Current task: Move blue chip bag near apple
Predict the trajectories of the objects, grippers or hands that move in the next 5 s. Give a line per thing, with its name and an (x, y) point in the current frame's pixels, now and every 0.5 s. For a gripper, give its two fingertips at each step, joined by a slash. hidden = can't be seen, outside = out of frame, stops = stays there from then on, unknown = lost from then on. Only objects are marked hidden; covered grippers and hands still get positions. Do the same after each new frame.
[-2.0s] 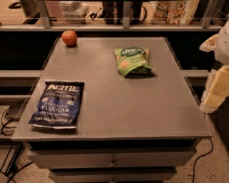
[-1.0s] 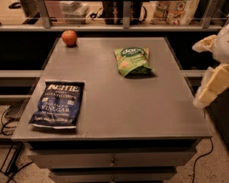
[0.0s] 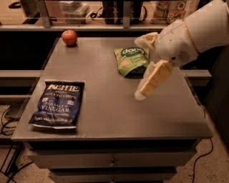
blue chip bag: (58, 105) (58, 105) (58, 105) (58, 105) (58, 105) (58, 105) (58, 105) (55, 105) (53, 108) (52, 110) (62, 97)
robot gripper: (139, 96)/(136, 42) (135, 97)/(132, 43) (124, 102)/(122, 49) (101, 110)/(97, 61) (81, 118)/(79, 71) (66, 125)/(65, 79) (54, 132)/(57, 87) (49, 127)/(55, 91) (48, 122)/(53, 96) (47, 119)/(50, 100) (57, 105)/(60, 88)

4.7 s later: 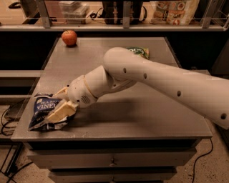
blue chip bag: (53, 110) (67, 91) (81, 71) (82, 63) (86, 64) (91, 59) (96, 48) (98, 41) (95, 41) (91, 42) (86, 40)
robot gripper: (47, 119)/(50, 100) (61, 97)/(65, 82) (76, 76)/(81, 64) (78, 67)/(83, 55) (81, 67)/(87, 56) (86, 61)/(93, 52) (91, 49)/(98, 42) (93, 41)/(99, 35) (90, 42)/(96, 36) (86, 42)/(92, 36) (81, 40)/(86, 35)

